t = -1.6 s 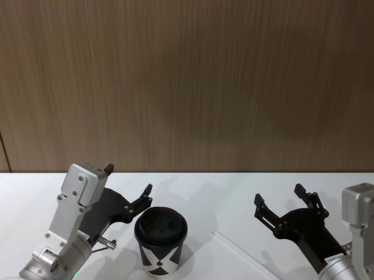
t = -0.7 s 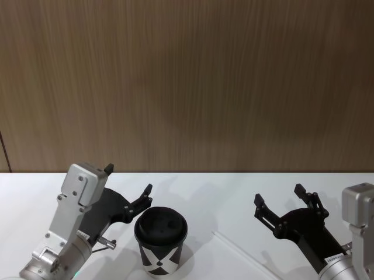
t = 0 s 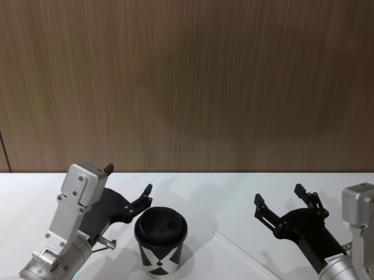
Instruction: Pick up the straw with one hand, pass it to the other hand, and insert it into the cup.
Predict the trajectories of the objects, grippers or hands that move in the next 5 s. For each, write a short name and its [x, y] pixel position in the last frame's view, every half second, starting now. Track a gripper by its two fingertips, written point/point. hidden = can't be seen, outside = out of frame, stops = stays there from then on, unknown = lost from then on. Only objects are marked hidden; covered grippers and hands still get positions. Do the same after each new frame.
robot's right gripper: [259, 196]/[298, 186] [254, 205]/[291, 192] [251, 222]/[285, 206] [257, 232]/[288, 213] [256, 251]/[284, 230] [255, 263]/[282, 242] [254, 268]/[281, 247] [256, 267]/[277, 251] [260, 265]/[273, 256] [261, 267]/[271, 259] [264, 267]/[271, 261]

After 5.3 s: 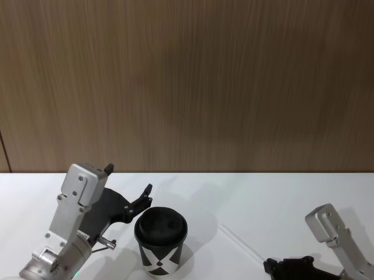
white plastic straw: [259, 256] [258, 253] [257, 229] [240, 204] [224, 178] [205, 159] [181, 152] [169, 145] [168, 142] stops
robot's left gripper: [112, 165]/[149, 185] [112, 165]/[149, 185] [112, 165]/[149, 185] [112, 165]/[149, 185] [112, 165]/[149, 185] [112, 165]/[149, 185] [112, 165]/[149, 185] [112, 165]/[149, 185] [116, 160]/[153, 179] [122, 147]/[158, 165] [123, 137]/[154, 151]
robot's right gripper: [266, 266]/[269, 264] [265, 261]/[266, 261] [265, 236]/[266, 236] [259, 202]/[260, 202] [234, 179]/[235, 179] [211, 164]/[212, 164] [190, 160]/[191, 159] [182, 155]/[183, 154] [180, 152]/[182, 151] stops

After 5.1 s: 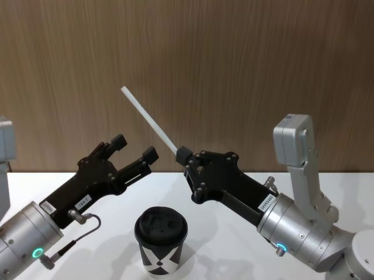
white plastic straw: [167, 141] [167, 141] [167, 141] [167, 141] [166, 141] [165, 140] [163, 139] [161, 138] [159, 139] [159, 144] [160, 149]
robot's left gripper: [123, 136]/[154, 149] [128, 133]/[153, 141] [133, 129]/[153, 131] [146, 124]/[163, 125] [155, 118]/[170, 118] [159, 113]/[165, 113] [159, 114]/[160, 114] [158, 113]/[159, 113] [157, 115]/[158, 115] [158, 120]/[159, 121] [161, 122]/[162, 123]
robot's right gripper: [180, 151]/[181, 150] [180, 151]/[181, 150] [180, 151]/[181, 150] [180, 151]/[181, 150] [180, 151]/[181, 150] [180, 151]/[181, 150] [180, 151]/[181, 150] [173, 153]/[183, 145] [163, 160]/[190, 138] [162, 166]/[196, 138] [180, 182]/[212, 151]

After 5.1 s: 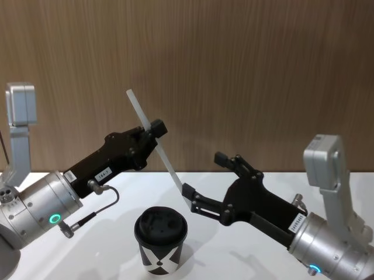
white plastic straw: [160, 150] [162, 154] [159, 157] [155, 163] [154, 167] [154, 167] [160, 168] [162, 171] [164, 178] [170, 193] [177, 208]
robot's left gripper: [161, 123]/[162, 123] [166, 128]/[167, 128] [164, 131]/[165, 131] [162, 138]/[163, 139] [160, 144]/[161, 145] [161, 143]/[162, 144] [167, 144]/[168, 145] [168, 146]/[169, 147] [169, 151]/[170, 152] [176, 162]/[178, 163] [174, 162]/[187, 173]
robot's right gripper: [185, 185]/[217, 155] [196, 194]/[227, 163] [199, 197]/[230, 165] stops

